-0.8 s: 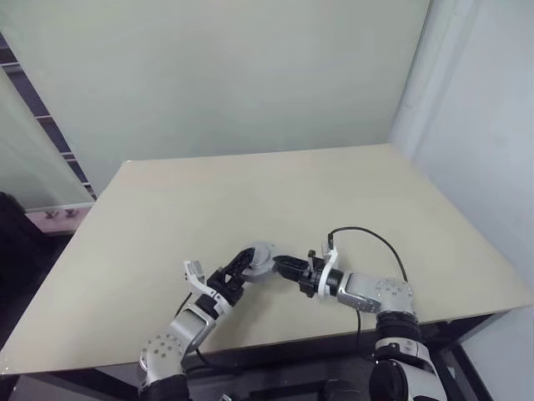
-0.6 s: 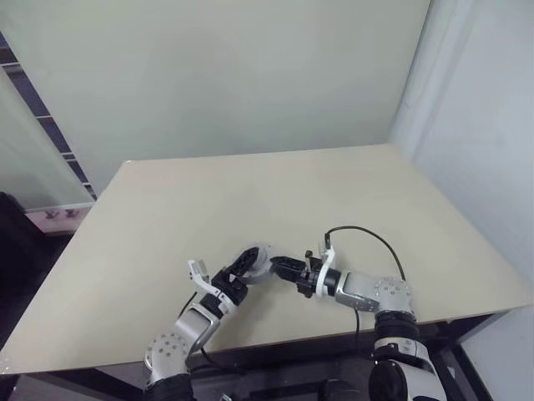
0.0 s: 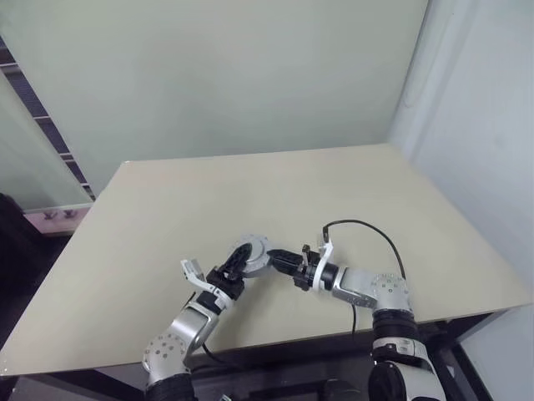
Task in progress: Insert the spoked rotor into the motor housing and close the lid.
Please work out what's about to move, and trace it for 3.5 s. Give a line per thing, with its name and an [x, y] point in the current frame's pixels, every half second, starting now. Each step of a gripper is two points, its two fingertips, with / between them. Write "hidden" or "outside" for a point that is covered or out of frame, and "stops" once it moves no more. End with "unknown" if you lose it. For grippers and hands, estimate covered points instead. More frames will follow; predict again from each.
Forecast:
round gray motor housing: [252, 256] [251, 256] [216, 250] [202, 248] [196, 255] [191, 265] stops
left gripper: [250, 244]/[252, 261] [247, 242]/[249, 260] [215, 238]/[216, 255] [204, 236]/[203, 254] [200, 244]/[195, 261] [195, 253]/[185, 267] [199, 250]/[174, 255] [221, 248]/[190, 241]
right gripper: [267, 252]/[268, 262] [259, 244]/[267, 264] [250, 252]/[255, 262] [246, 266]/[264, 250] [244, 276]/[265, 251] [246, 277]/[267, 252] [262, 270]/[283, 247] [286, 260]/[308, 241]

